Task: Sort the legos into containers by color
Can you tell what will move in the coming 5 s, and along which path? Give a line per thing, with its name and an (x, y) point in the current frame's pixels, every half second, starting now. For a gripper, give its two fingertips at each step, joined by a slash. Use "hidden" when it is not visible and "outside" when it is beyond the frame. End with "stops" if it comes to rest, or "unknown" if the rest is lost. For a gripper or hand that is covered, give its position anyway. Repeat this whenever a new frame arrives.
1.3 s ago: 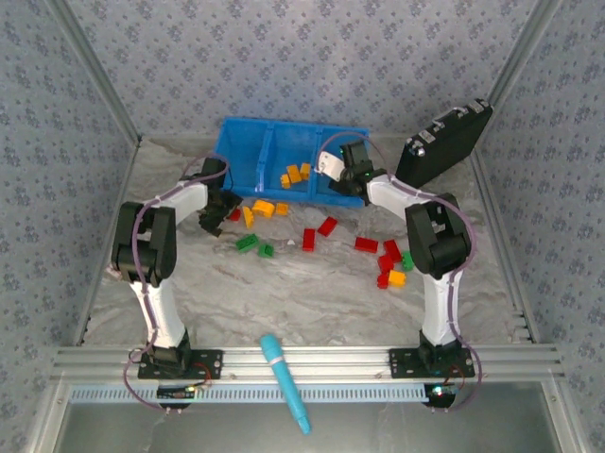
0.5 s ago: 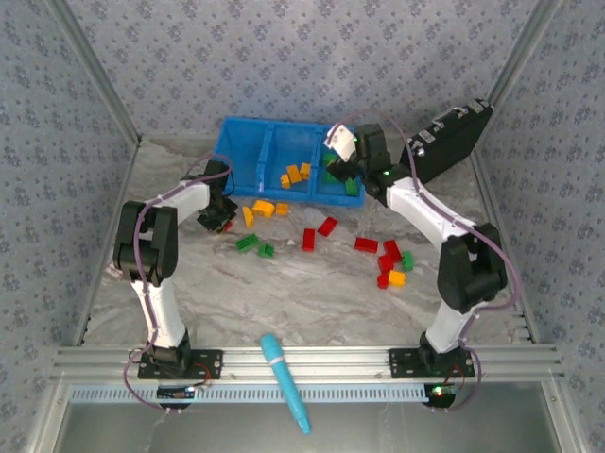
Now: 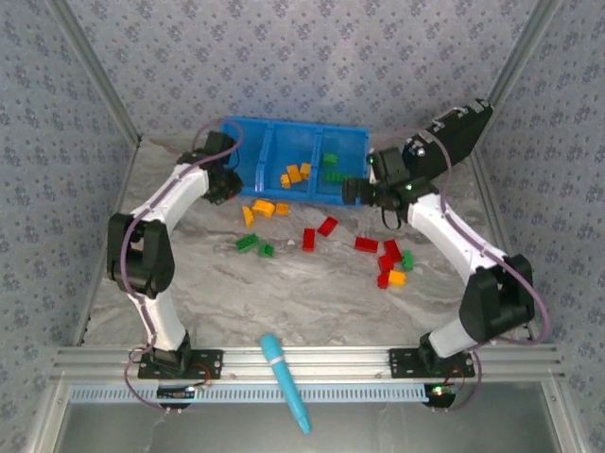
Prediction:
long red brick: (228, 193) hidden hidden hidden (239, 167) stops
long red brick: (327, 226) (327, 226) (327, 226) (327, 226) (327, 226) (328, 226) (329, 218) (330, 206) hidden (271, 141) (251, 143)
robot's left gripper: (225, 197)/(232, 193) (233, 153)/(240, 150) (230, 157)/(236, 154) (229, 162)/(240, 158) (227, 148)/(242, 142) (194, 123)/(215, 118) (192, 193)/(217, 193) (205, 260)/(227, 255) (214, 276)/(234, 267) (212, 278)/(232, 269) (216, 280)/(236, 270)
robot's right gripper: (349, 191)/(383, 191) (341, 205)/(368, 217) (324, 217)/(348, 231) (317, 221)/(340, 231) (320, 225)/(342, 234) (324, 224)/(338, 228) (328, 223)/(336, 224) (326, 175)/(335, 174) (329, 156)/(338, 154) (271, 143)/(279, 140) (249, 146)/(256, 142)

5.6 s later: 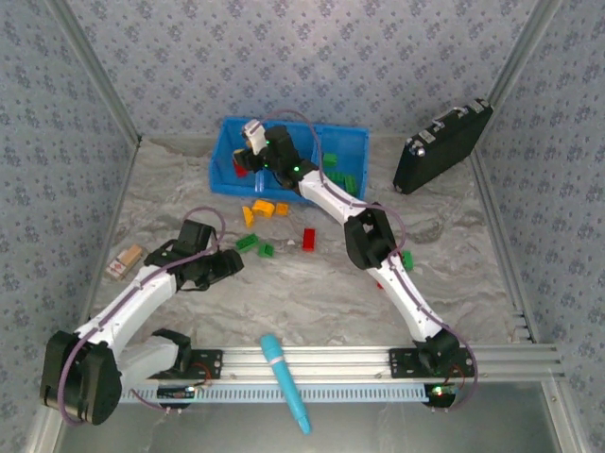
long red brick: (242, 160) (246, 184) (246, 184) (246, 184) (246, 184) hidden hidden (246, 184) (246, 184) hidden (246, 184)
long green brick: (247, 243) (247, 243) (246, 243) (245, 244) (245, 244) (244, 230) hidden hidden (330, 176) (332, 172) (333, 171)
long green brick: (333, 176) (333, 176) (333, 176) (333, 176) (333, 176) (333, 176) (333, 176) (333, 176) (333, 179) (335, 187) (336, 189)
robot's left gripper: (219, 276)/(238, 266) (221, 250)/(241, 240) (230, 241)/(260, 229) (234, 252)/(260, 244) (235, 250)/(256, 244) (234, 233)/(255, 229) (287, 159)/(308, 157) (316, 164)/(335, 163) (316, 166)/(340, 164) (312, 160)/(337, 158) (210, 149)/(248, 150)
robot's right gripper: (237, 153)/(248, 144) (238, 161)/(256, 146) (282, 151)/(308, 129) (332, 164)/(364, 145) (352, 175)/(385, 160) (361, 184)/(394, 171) (384, 216)/(417, 218) (389, 239)/(418, 250) (386, 237)/(414, 248) (370, 236)/(398, 237) (364, 241)/(387, 220)

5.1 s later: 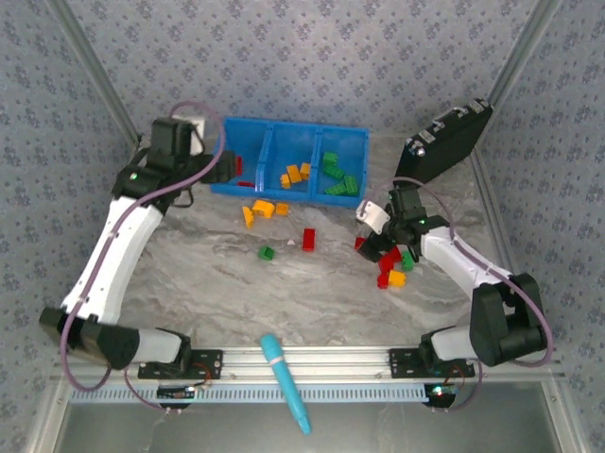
long red brick: (366, 244) (366, 245) (366, 245) hidden hidden hidden (249, 172) stops
robot's left gripper: (189, 160)/(228, 160) (154, 196)/(194, 195) (155, 195)/(196, 195) (153, 196)/(194, 196) (150, 197)/(191, 198) (151, 199)/(192, 200) (168, 217)/(205, 213) (211, 225)/(241, 218) (232, 220)/(257, 211) (234, 225)/(251, 220) (237, 221)/(246, 220)
robot's right gripper: (362, 246)/(380, 219) (364, 255)/(366, 226) (363, 260)/(364, 242) (349, 232)/(350, 224) (282, 160)/(285, 151) (245, 149)/(248, 139) (237, 157)/(246, 135) (257, 140)/(278, 108) (295, 185)/(317, 160) (311, 189)/(336, 171) (313, 191)/(338, 175)

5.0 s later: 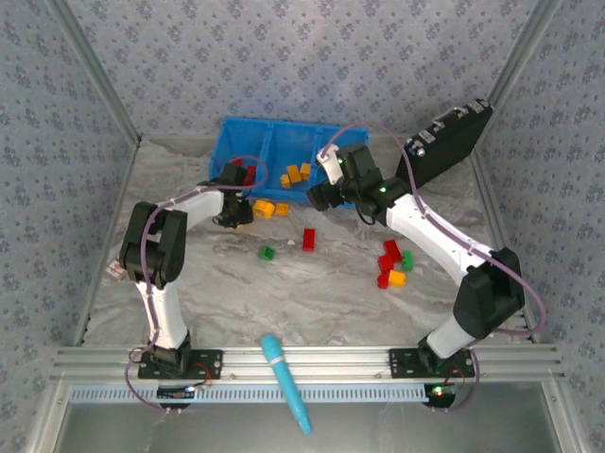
long yellow brick: (240, 218) hidden (293, 179) (287, 180) stops
robot's left gripper: (237, 221)/(246, 220) (248, 201)/(256, 200) (281, 157)/(289, 156) (279, 166)/(294, 166) (252, 198)/(275, 201) (245, 207)/(271, 210) (250, 203)/(274, 205) (251, 205)/(270, 206) (251, 209)/(267, 209) (270, 181)/(286, 181) (284, 164)/(300, 165)
robot's right gripper: (313, 191)/(338, 175) (317, 197)/(342, 180) (324, 227)/(349, 214) (322, 238)/(348, 228) (317, 234)/(342, 223) (314, 233)/(338, 222) (310, 230)/(334, 220) (309, 229)/(333, 219) (310, 230)/(334, 219) (317, 238)/(340, 227) (327, 232)/(351, 222)

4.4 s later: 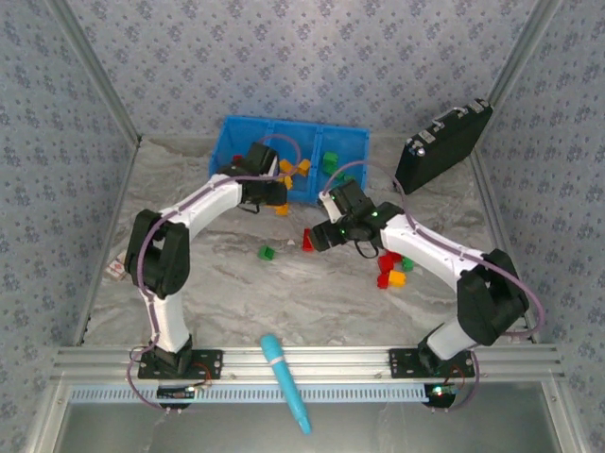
robot's left gripper: (263, 197)/(279, 198) (283, 160)/(298, 160) (283, 157)/(304, 159) (268, 164)/(292, 167) (266, 208)/(288, 212) (271, 206)/(292, 210) (269, 204)/(288, 206) (270, 204)/(282, 205) (271, 213)/(280, 214) (290, 162)/(300, 163) (293, 158)/(302, 159)
robot's right gripper: (316, 238)/(339, 227) (325, 234)/(349, 224) (331, 231)/(355, 224) (334, 234)/(358, 226) (337, 238)/(361, 231) (339, 240)/(363, 234) (328, 234)/(352, 228) (325, 233)/(350, 226) (335, 236)/(360, 229) (355, 243)/(382, 239) (396, 273)/(420, 290)

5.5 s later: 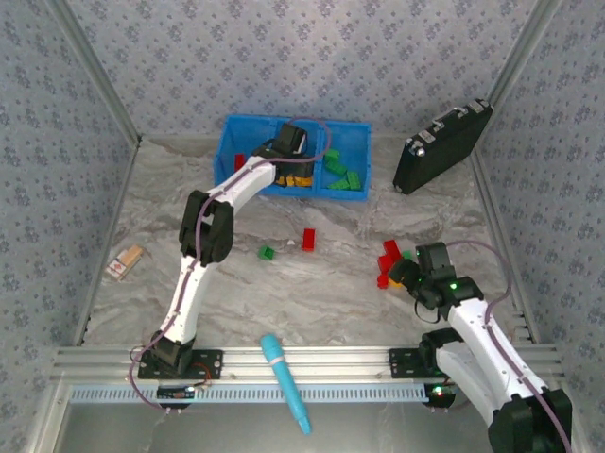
square yellow brick: (396, 280) (396, 280) (395, 280) (395, 280) hidden hidden hidden hidden (290, 169) stops
small red brick: (383, 280) (382, 281) (381, 282) (378, 282) (372, 283) (367, 284) stops
robot's left gripper: (284, 163)/(306, 167) (281, 150)/(306, 155) (275, 129)/(302, 135) (263, 123)/(293, 130) (248, 119)/(280, 128) (184, 153)/(223, 157) (168, 186)/(205, 183) (205, 224)/(237, 217) (244, 248)/(271, 243) (258, 254)/(283, 253) (260, 254)/(272, 255)
robot's right gripper: (397, 273)/(419, 290) (390, 274)/(413, 287) (388, 272)/(411, 284) (391, 274)/(409, 283) (394, 274)/(406, 280) (382, 235)/(395, 239) (315, 153)/(328, 151) (291, 153)/(302, 149) (286, 161)/(302, 154) (301, 148)/(319, 139) (366, 171)/(395, 165)

